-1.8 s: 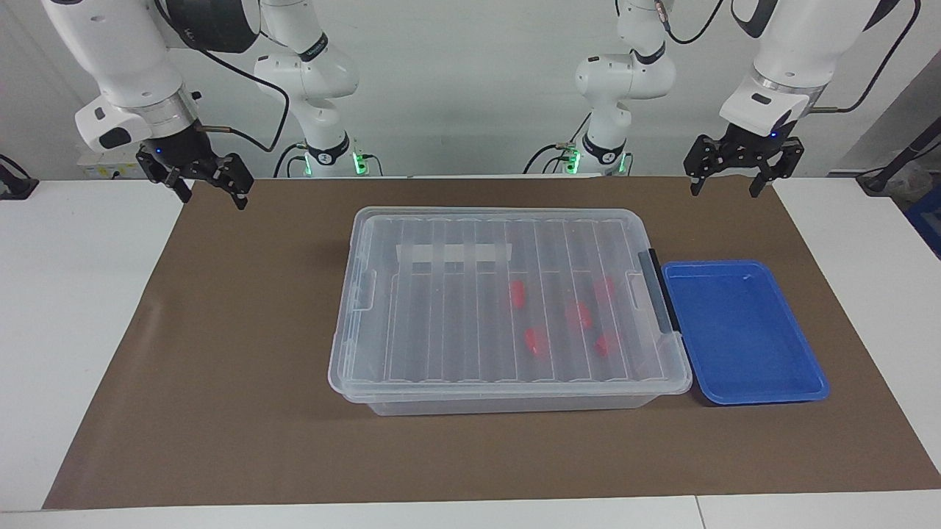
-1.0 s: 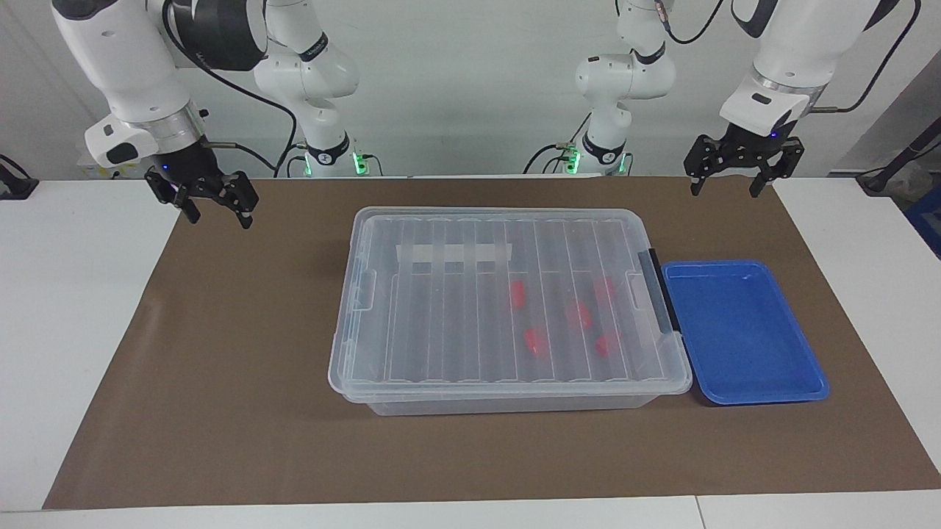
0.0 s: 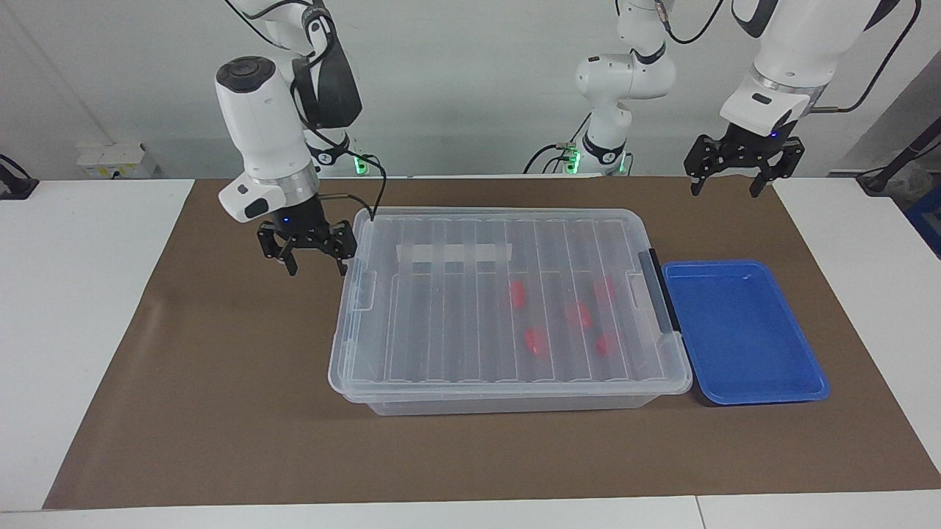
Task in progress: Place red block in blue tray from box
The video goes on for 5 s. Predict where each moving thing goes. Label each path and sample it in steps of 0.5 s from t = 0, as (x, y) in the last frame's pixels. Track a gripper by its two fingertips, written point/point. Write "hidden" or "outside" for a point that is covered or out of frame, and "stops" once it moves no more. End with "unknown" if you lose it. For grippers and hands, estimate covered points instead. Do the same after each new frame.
clear plastic box lid: (506, 297) (506, 297) (506, 297) (502, 297) (477, 297) (438, 297) (401, 297) (391, 296) (383, 295) stops
robot's left gripper: (699, 190)/(754, 191) (699, 190)/(754, 191) (699, 190)/(754, 191) (699, 190)/(754, 191) (699, 190)/(754, 191) (699, 190)/(754, 191) (699, 190)/(754, 191) (709, 191)/(763, 190) (705, 206)/(749, 192) (637, 252)/(671, 231) (598, 298)/(629, 278)
robot's right gripper: (308, 275)/(353, 276) (314, 273)/(357, 275) (323, 271)/(366, 272) (315, 263)/(358, 265) (290, 258)/(333, 260) (248, 262)/(292, 260) (216, 263)/(261, 258) (204, 264)/(250, 256) (199, 263)/(244, 256) (192, 263)/(239, 255) (187, 247)/(238, 243)

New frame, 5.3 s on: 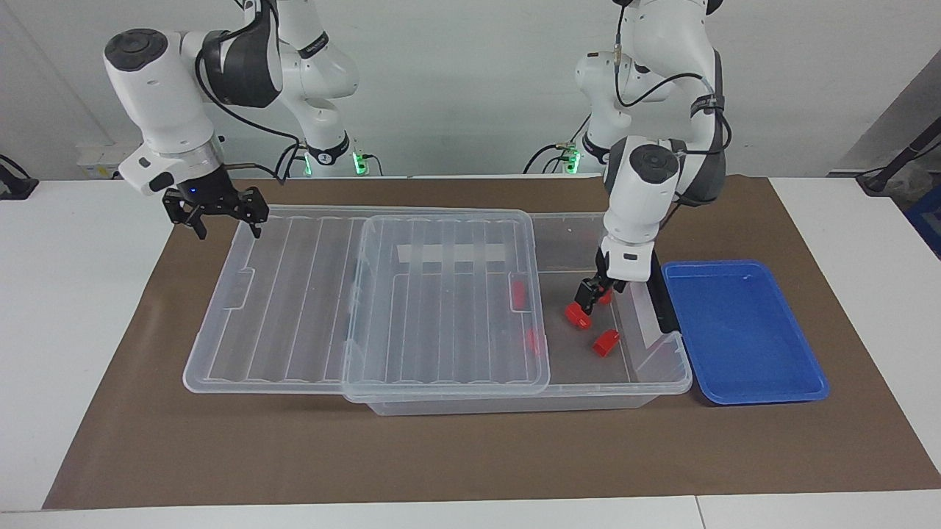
clear plastic box lid: (378, 297) (378, 297) (378, 297) (378, 297) (378, 297) (378, 297) (378, 297) (378, 297) (401, 297) (475, 297) (493, 297)
red block: (578, 314) (581, 317) (581, 316) (602, 301) (706, 250) (767, 286) (732, 300) (715, 300) stops
robot's left gripper: (589, 312)/(618, 291) (572, 333)/(600, 313) (567, 329)/(592, 312) (588, 309)/(599, 301) (687, 242)/(703, 236) (766, 279)/(782, 278) (723, 299)/(737, 298) (707, 300)/(721, 299) (701, 300)/(726, 299) (720, 276)/(761, 275) (747, 221)/(794, 218)
robot's right gripper: (212, 231)/(263, 231) (208, 213)/(263, 216) (184, 210)/(239, 216) (192, 205)/(245, 211) (193, 207)/(240, 212) (203, 252)/(207, 252) (194, 284)/(194, 284) (211, 289)/(212, 289) (260, 290)/(260, 290) (314, 281)/(314, 281) (336, 276)/(336, 276)

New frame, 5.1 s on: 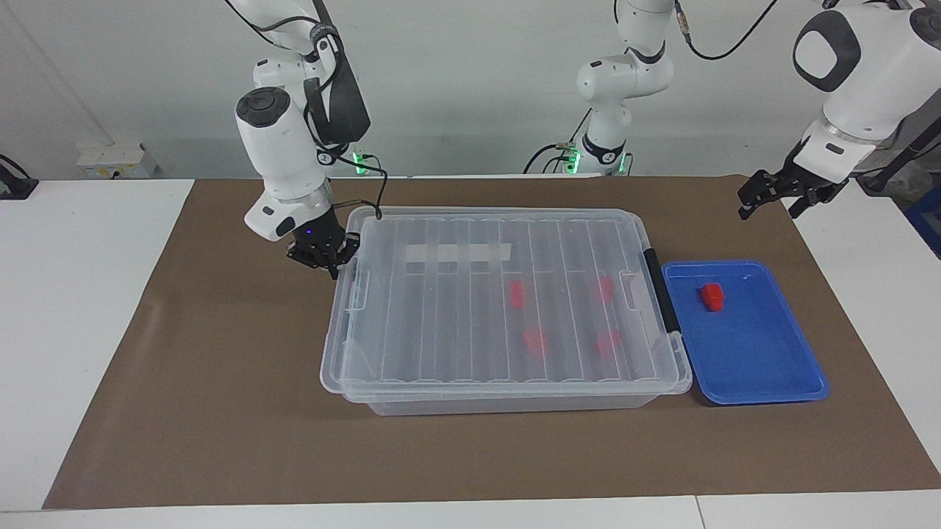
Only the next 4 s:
robot's left gripper: (747, 212)/(793, 210) (736, 212)/(783, 211) (739, 200)/(787, 199) (705, 203)/(756, 206) stops
robot's right gripper: (337, 276)/(338, 276) (341, 275)/(341, 275) (338, 273)/(338, 273) (263, 254)/(269, 254) (169, 227)/(213, 233) (160, 207)/(213, 214) (177, 195)/(230, 201) (187, 194)/(240, 199) (194, 195)/(246, 199)

